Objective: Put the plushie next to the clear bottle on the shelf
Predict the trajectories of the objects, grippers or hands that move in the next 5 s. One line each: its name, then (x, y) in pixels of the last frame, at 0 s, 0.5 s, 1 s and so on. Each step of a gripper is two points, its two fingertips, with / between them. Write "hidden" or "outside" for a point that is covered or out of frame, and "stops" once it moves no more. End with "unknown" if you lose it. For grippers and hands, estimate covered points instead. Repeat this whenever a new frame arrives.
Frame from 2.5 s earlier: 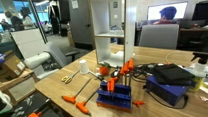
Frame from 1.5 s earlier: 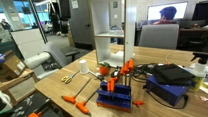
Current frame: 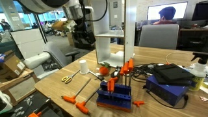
red strawberry plushie: (104, 70) (104, 70) (104, 70) (104, 70) (104, 70) (103, 69) (101, 69) (102, 68) (101, 59) (100, 49) (99, 41)
gripper: (93, 49)/(83, 47) (99, 59)/(89, 57) (107, 67)/(98, 64) (111, 69)/(102, 66) (111, 70)/(103, 67) (108, 70)/(101, 67) (103, 71)/(98, 69) (101, 70)/(100, 70) (101, 65)/(100, 65) (99, 54)/(99, 54) (98, 39)/(98, 39)

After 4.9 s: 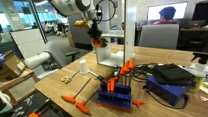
red strawberry plushie: (99, 43) (100, 38) (102, 33) (103, 30) (104, 29) (106, 30) (106, 30) (107, 30) stops
gripper: (98, 43)/(98, 43) (98, 31)/(98, 31) (100, 30)/(100, 30) (103, 29)/(102, 29) (104, 28)/(104, 28) (106, 29)/(105, 29) (109, 28)/(104, 30) (110, 28)/(102, 31) (110, 27)/(102, 30) (110, 26)/(102, 29) (106, 24)/(98, 28)

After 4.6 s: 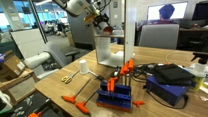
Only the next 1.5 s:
gripper: (109, 25)/(102, 29) (104, 23)/(97, 28) (93, 19)/(85, 23) (78, 13)/(69, 17)

